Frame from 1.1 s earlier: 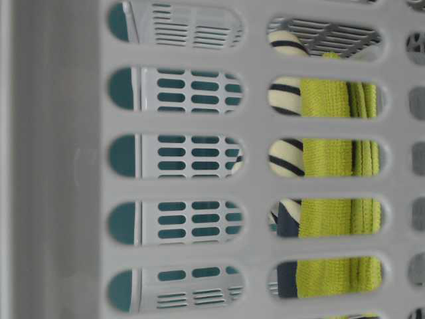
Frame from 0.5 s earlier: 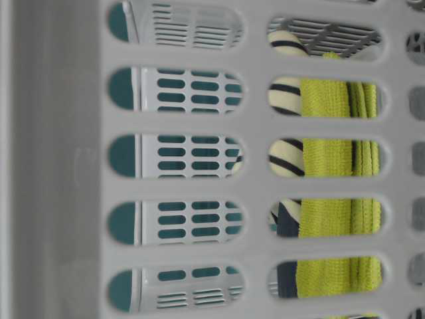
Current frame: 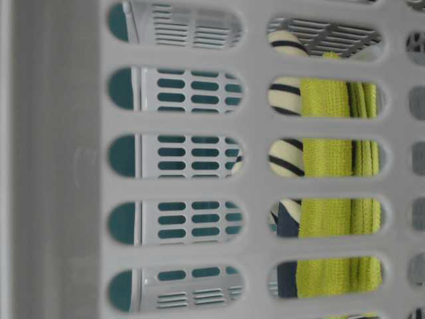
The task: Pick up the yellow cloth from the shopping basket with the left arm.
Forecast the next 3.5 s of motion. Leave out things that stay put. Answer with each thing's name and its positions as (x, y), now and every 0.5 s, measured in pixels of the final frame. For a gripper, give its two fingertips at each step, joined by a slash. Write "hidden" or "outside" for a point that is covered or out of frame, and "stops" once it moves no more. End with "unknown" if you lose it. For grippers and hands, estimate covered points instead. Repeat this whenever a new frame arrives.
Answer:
yellow cloth: (337, 186) (337, 186) (300, 173) (263, 160) (242, 153) hidden hidden hidden
black robot gripper: outside (244, 173)/(246, 206) (242, 162)/(243, 187) (239, 152)/(241, 169) (238, 146)/(239, 158) outside outside outside

